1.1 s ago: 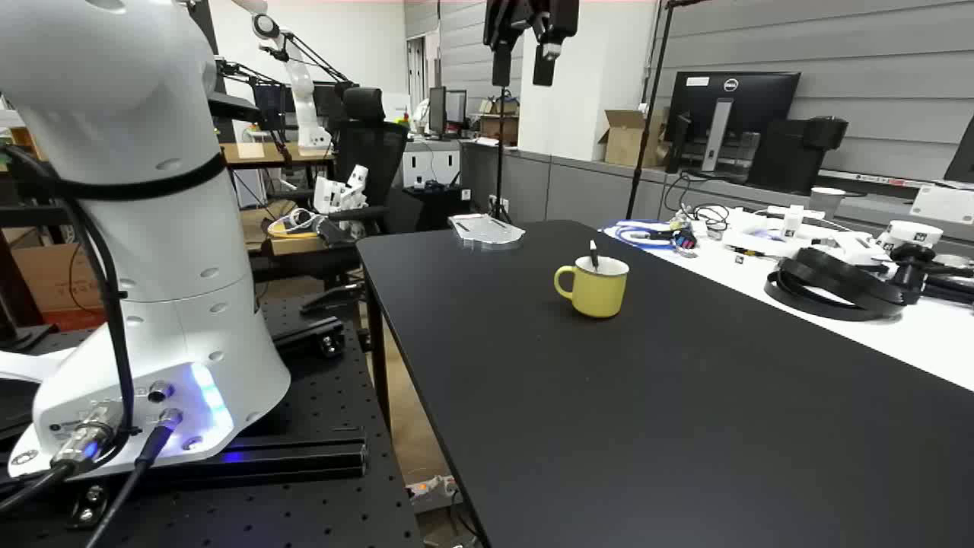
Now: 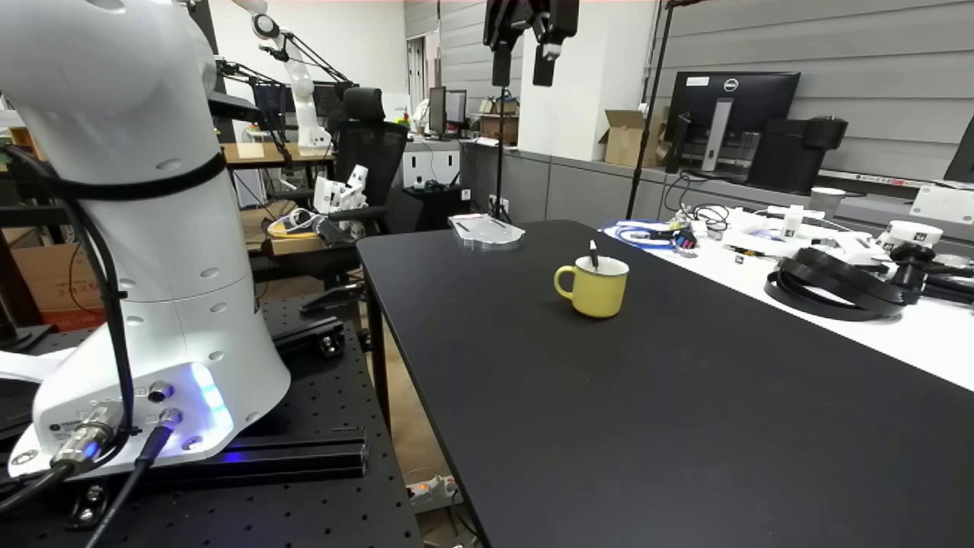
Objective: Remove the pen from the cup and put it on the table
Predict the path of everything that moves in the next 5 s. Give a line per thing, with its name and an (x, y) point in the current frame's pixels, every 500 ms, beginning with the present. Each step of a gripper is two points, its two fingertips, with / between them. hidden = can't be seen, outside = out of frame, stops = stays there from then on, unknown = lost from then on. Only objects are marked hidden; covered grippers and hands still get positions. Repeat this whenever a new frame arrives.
gripper: (544, 85)/(504, 86) (544, 85)/(504, 86) (564, 106)/(520, 104) (616, 158)/(567, 154) (647, 178)/(592, 182) (638, 189)/(586, 198) (633, 215)/(584, 221) (635, 215)/(586, 221) (622, 225)/(574, 230) (616, 231)/(569, 237) (620, 236)/(575, 243)

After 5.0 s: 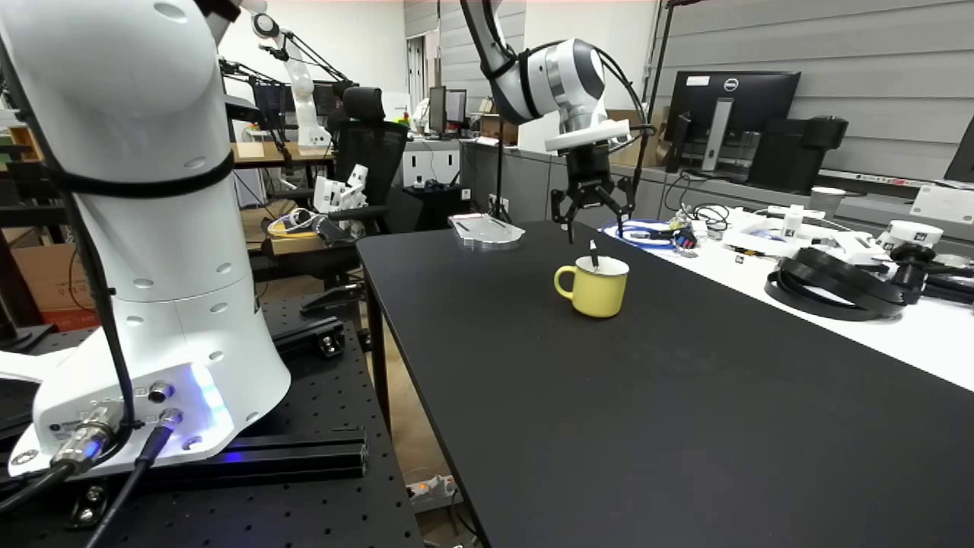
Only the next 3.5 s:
black and white pen: (598, 276) (598, 276) (598, 276) (607, 259) (622, 234) (623, 249) (597, 324) (565, 363)
gripper: (620, 236)/(575, 243) (606, 247)/(585, 250) (596, 248)/(590, 249) (609, 233)/(602, 234) (621, 197)/(614, 199) (641, 202)/(633, 204) (626, 289)/(619, 287) (589, 347)/(583, 343)

